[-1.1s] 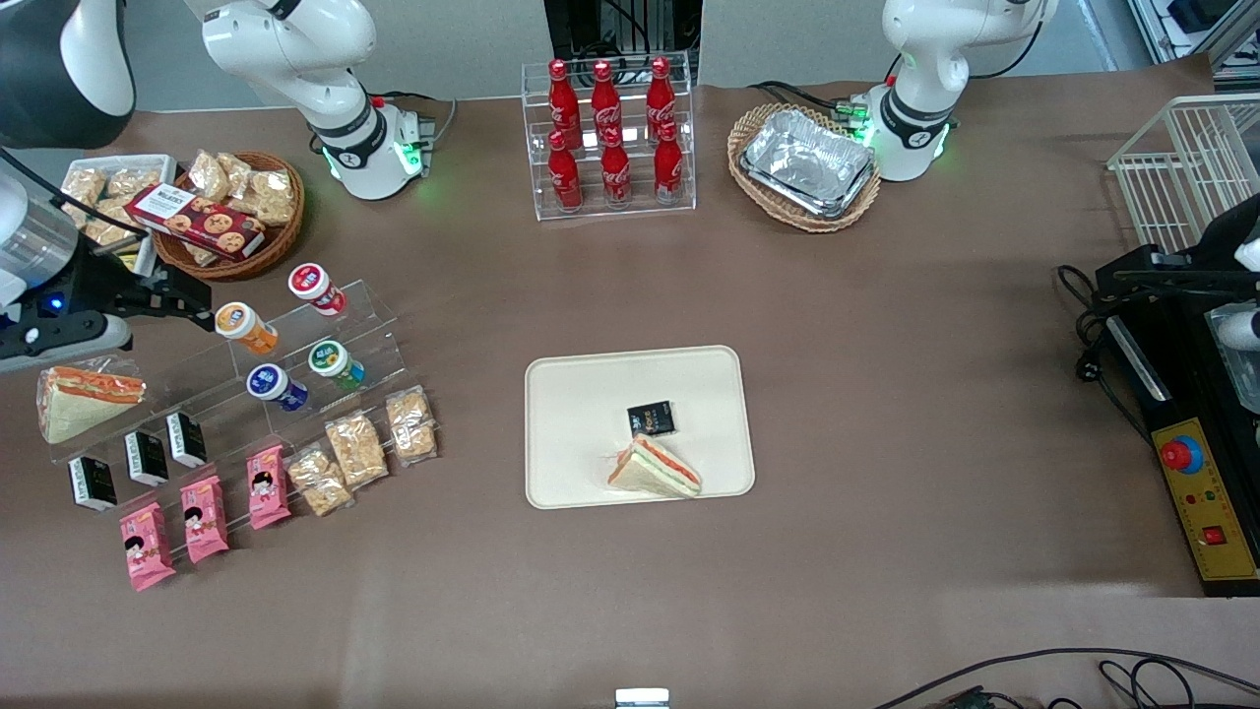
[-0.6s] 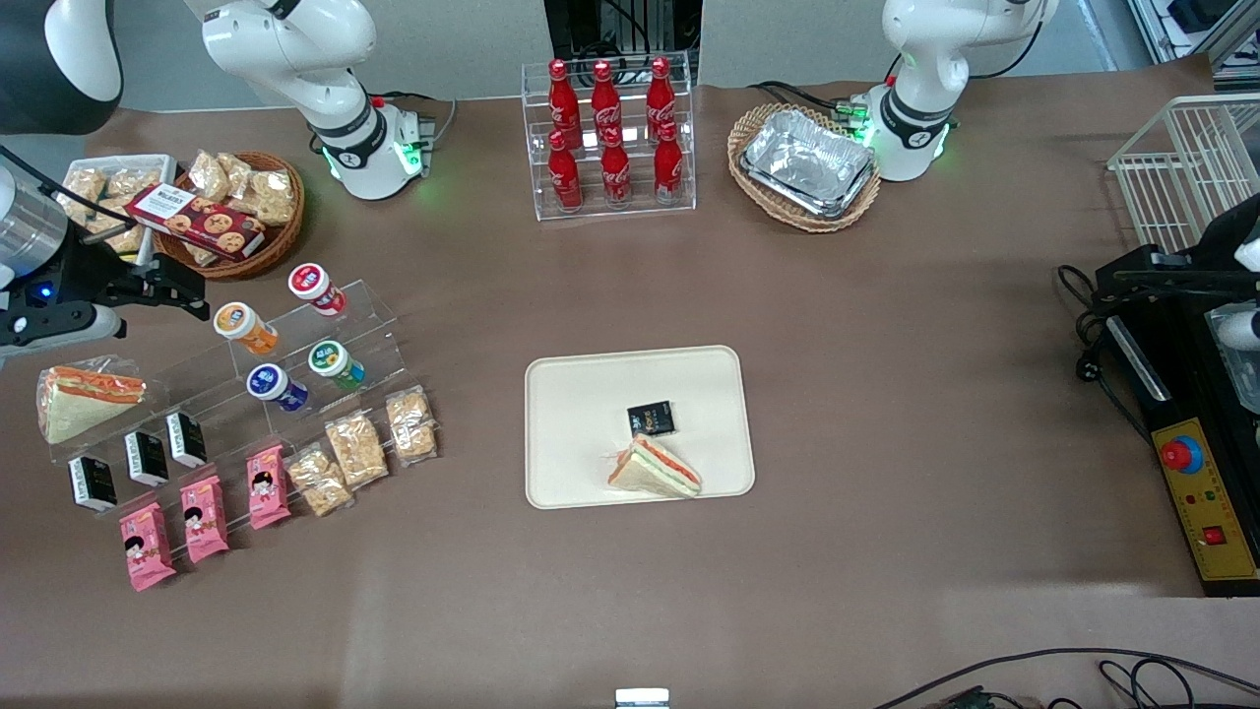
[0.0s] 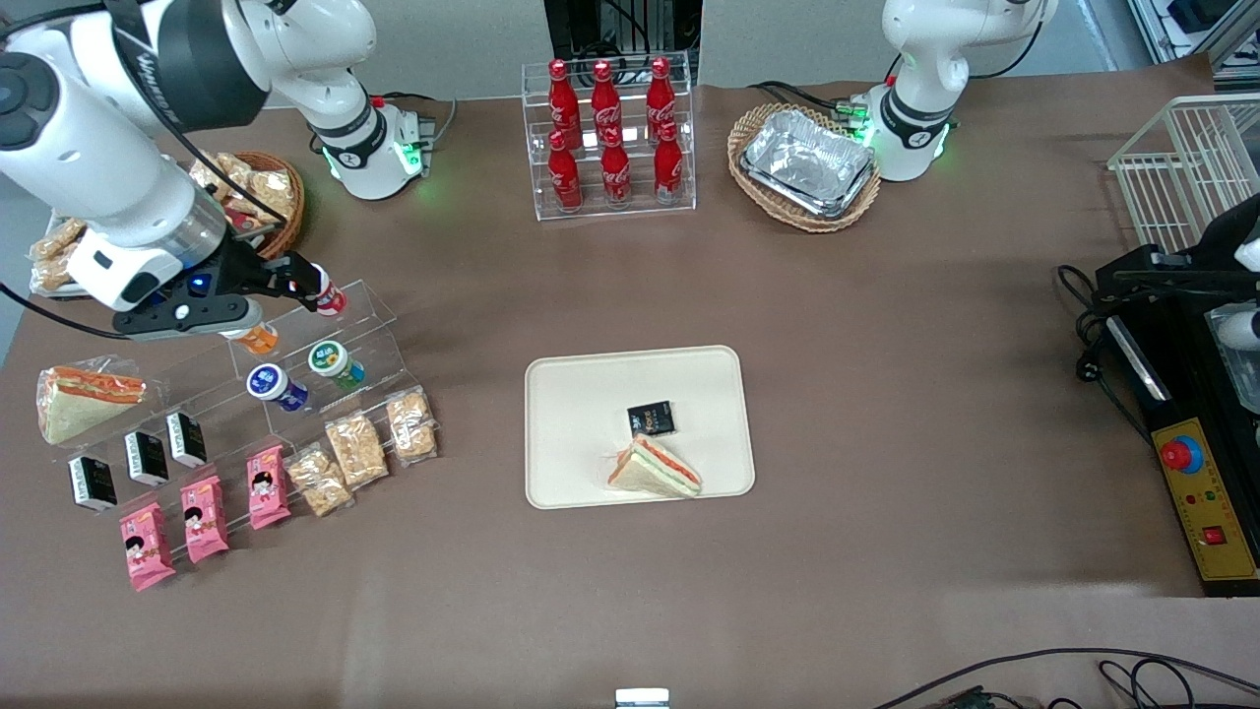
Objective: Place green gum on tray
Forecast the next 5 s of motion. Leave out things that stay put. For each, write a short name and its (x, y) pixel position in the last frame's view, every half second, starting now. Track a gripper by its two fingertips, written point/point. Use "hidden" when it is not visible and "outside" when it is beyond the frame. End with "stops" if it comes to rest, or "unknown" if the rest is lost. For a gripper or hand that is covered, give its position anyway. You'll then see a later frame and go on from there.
green gum bottle: (337, 362) (337, 362) (337, 362) (337, 362) (322, 354) (290, 335) (342, 295) (496, 293) hidden hidden hidden
gripper: (242, 316)/(313, 306) (257, 354)/(319, 348) (299, 372)/(354, 367) (308, 372)/(357, 367) (307, 380)/(339, 378) (259, 342)/(295, 339) (300, 288)/(340, 290) (472, 282)/(509, 288) (557, 352)/(589, 358) (572, 387)/(602, 393) (555, 390)/(604, 401)

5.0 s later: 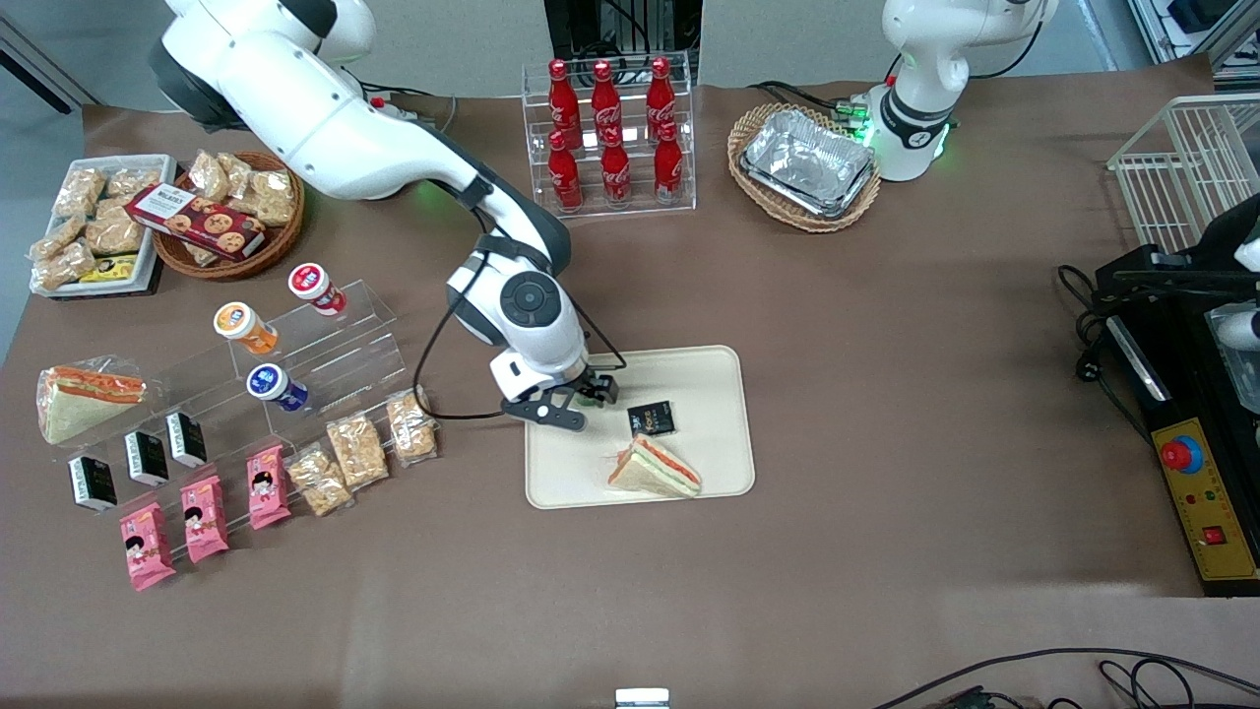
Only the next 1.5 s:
gripper: (554, 391)/(603, 402) (448, 326)/(513, 332) (243, 352)/(315, 348) (137, 362)/(210, 354)

